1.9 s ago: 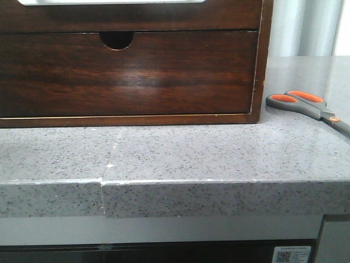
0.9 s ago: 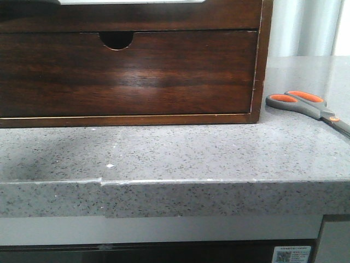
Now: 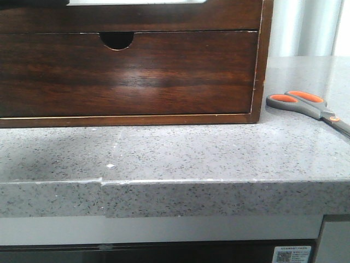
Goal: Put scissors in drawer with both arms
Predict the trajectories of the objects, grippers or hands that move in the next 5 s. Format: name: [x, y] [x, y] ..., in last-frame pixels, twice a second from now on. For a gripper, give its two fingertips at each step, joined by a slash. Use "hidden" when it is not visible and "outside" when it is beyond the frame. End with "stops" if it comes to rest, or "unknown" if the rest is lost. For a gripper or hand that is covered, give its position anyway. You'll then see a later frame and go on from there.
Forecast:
dark wooden drawer with white handle: [129, 14] [133, 14] [137, 13] [144, 13] [149, 13] [150, 23] stops
right gripper: outside outside outside outside outside outside outside outside [317, 95]/[349, 89] [304, 120]/[341, 117] [311, 119]/[334, 116]

